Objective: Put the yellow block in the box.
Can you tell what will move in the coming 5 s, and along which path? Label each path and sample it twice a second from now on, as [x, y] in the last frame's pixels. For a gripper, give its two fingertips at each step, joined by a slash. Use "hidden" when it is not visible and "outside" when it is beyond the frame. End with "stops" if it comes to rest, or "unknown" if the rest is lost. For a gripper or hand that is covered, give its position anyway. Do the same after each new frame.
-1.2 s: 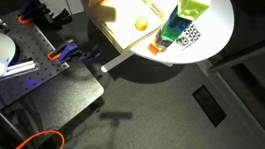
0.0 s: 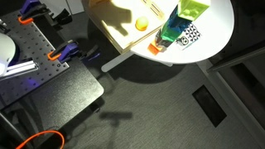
yellow block: [193, 7] [193, 7] [193, 7] [193, 7] [193, 7] [193, 7] [193, 7] [193, 7] [192, 7] [190, 4] [190, 0]
robot gripper: outside outside outside outside outside outside outside outside [209, 7]/[183, 0] [203, 8]/[183, 0] outside

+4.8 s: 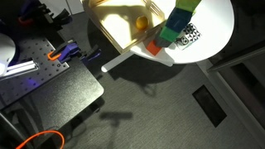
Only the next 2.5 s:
yellow block: [190, 0] hidden hidden [127, 31] [124, 29] [123, 28]
orange fruit: [142, 23] [142, 23] [145, 24] [143, 23] [135, 17] [130, 14]

